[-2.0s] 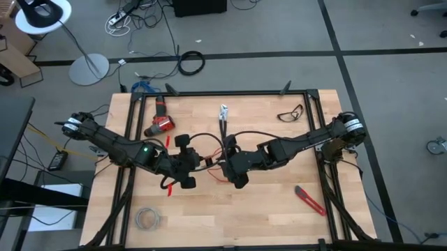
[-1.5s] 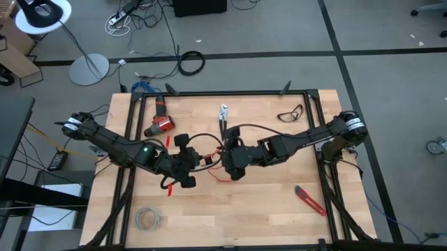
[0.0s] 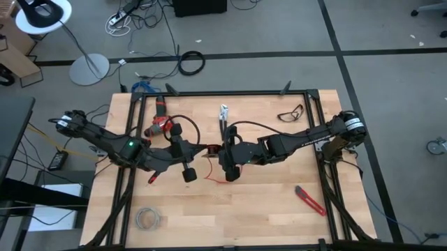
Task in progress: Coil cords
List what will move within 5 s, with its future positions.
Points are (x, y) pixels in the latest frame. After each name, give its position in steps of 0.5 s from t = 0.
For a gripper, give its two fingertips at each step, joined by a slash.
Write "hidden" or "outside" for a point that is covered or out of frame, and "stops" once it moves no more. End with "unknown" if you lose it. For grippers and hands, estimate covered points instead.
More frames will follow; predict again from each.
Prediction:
black wire spool: (213, 151) (215, 149) (213, 148) (208, 149) (203, 153) (200, 155) (200, 157) (203, 156) stops
robot's left gripper: (208, 147)/(208, 147) (208, 148)/(208, 148) (208, 146)/(208, 146) (199, 146)/(199, 146) (193, 153)/(193, 153) (196, 150)/(196, 150) (195, 153)/(195, 153) (199, 153)/(199, 153) stops
robot's right gripper: (212, 150)/(212, 149) (221, 144)/(221, 139) (230, 145)/(232, 138) (223, 157)/(223, 148) (216, 154)/(216, 145) (212, 154)/(212, 146) (211, 153)/(210, 145) (211, 153)/(210, 147) (210, 150)/(210, 144) (207, 149)/(207, 144) (207, 149)/(207, 148)

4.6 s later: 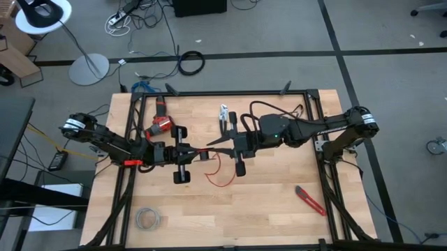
black wire spool: (204, 155) (204, 155) (204, 154) (204, 153) (205, 149) (208, 145) (210, 142) (211, 143) (212, 140) stops
robot's left gripper: (200, 152)/(200, 152) (200, 151)/(200, 151) (200, 145)/(201, 155) (200, 141)/(203, 156) (193, 141)/(199, 154) (185, 142)/(194, 154) (195, 148)/(200, 157) (201, 151)/(202, 155) (206, 145)/(207, 151) (211, 141)/(211, 147) (214, 140)/(214, 146)
robot's right gripper: (207, 148)/(207, 144) (207, 148)/(207, 148) (207, 147)/(207, 147) (207, 146)/(207, 146) (208, 143)/(208, 143) (211, 140)/(211, 140) (212, 137)/(212, 137) stops

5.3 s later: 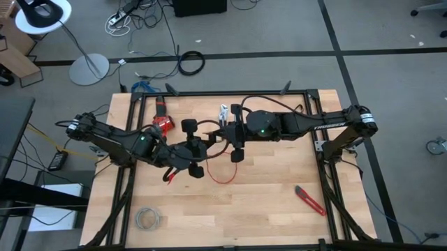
black wire spool: (212, 138) (210, 140) (208, 143) (199, 144) (181, 148) (176, 151) (183, 148) (185, 145) (187, 143) stops
red wire: (221, 161) (221, 161) (221, 162) (217, 162) (203, 165) (196, 166) (200, 165) (201, 164) stops
robot's left gripper: (213, 141)/(214, 141) (213, 143)/(213, 143) (213, 151)/(213, 151) (197, 149)/(197, 149) (174, 153)/(174, 153) (166, 158)/(166, 158) (176, 153)/(176, 153) (177, 152)/(177, 152) (180, 150)/(180, 150) (183, 151)/(183, 151) (186, 147)/(185, 160)
robot's right gripper: (214, 134)/(214, 134) (211, 137)/(211, 134) (215, 142)/(216, 135) (218, 149)/(218, 142) (206, 147)/(206, 140) (199, 147)/(199, 139) (199, 146)/(198, 139) (198, 145)/(198, 139) (198, 142)/(198, 137) (198, 139)/(198, 139) (198, 137)/(198, 137)

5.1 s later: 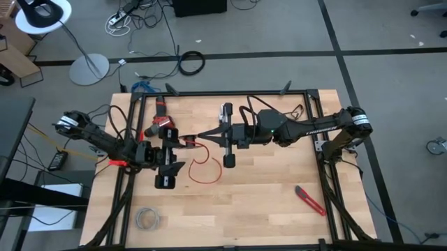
black wire spool: (191, 142) (198, 141) (205, 139) (208, 138) (210, 137) (209, 138) (208, 138) (206, 142) (201, 147) (193, 148) (185, 151)
robot's left gripper: (186, 145)/(185, 161) (181, 143)/(185, 157) (185, 139)/(193, 151) (202, 146)/(204, 154) (207, 140)/(209, 148) (209, 140)/(210, 146) (209, 140)/(209, 141) (204, 147)/(204, 147) (199, 154)/(199, 154) (185, 152)/(185, 152) (175, 156)/(175, 156)
robot's right gripper: (198, 137)/(198, 137) (207, 135)/(207, 135) (212, 134)/(212, 134) (214, 132)/(214, 132) (215, 133)/(215, 133) (215, 133)/(215, 133) (213, 133)/(213, 133) (209, 143)/(209, 138) (209, 152)/(209, 145) (207, 152)/(207, 145) (201, 145)/(201, 139)

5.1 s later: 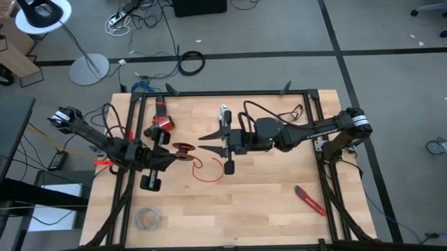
black wire spool: (183, 151) (186, 151) (188, 150) (189, 151) (192, 149) (196, 147) (201, 139) (202, 137) (202, 139) stops
robot's left gripper: (176, 157)/(176, 157) (179, 158)/(179, 158) (181, 156)/(181, 156) (181, 158)/(181, 158) (185, 153)/(185, 158) (183, 147)/(185, 157) (190, 142)/(193, 152) (196, 140)/(199, 149) (202, 140)/(204, 148) (202, 143)/(203, 145) (202, 145)/(202, 145)
robot's right gripper: (199, 147)/(199, 141) (199, 150)/(198, 144) (199, 153)/(198, 146) (198, 148)/(198, 148) (199, 148)/(199, 148) (205, 143)/(205, 143) (210, 135)/(210, 135) (211, 133)/(211, 133) (212, 134)/(212, 134) (211, 134)/(211, 134) (209, 137)/(209, 136)

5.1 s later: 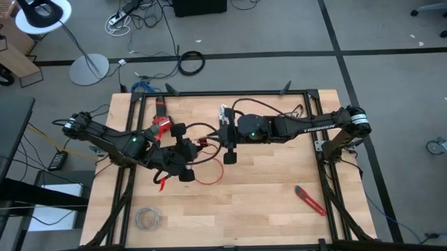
black wire spool: (203, 142) (201, 149) (194, 148) (185, 147) (182, 147) (183, 148) (185, 148) (191, 149) (191, 149) (198, 144) (203, 141)
robot's left gripper: (202, 147)/(202, 147) (201, 154)/(201, 154) (188, 155)/(188, 155) (177, 152)/(177, 152) (174, 154)/(174, 154) (175, 154)/(175, 154) (176, 154)/(176, 154) (184, 155)/(184, 155) (185, 155)/(185, 156) (181, 144)/(180, 156) (196, 145)/(198, 157)
robot's right gripper: (208, 139)/(208, 138) (205, 148)/(205, 144) (203, 155)/(203, 150) (201, 144)/(201, 139) (197, 148)/(198, 143) (196, 148)/(196, 143) (196, 147)/(196, 142) (196, 146)/(196, 143) (197, 145)/(197, 145) (202, 143)/(202, 143) (210, 137)/(210, 137)

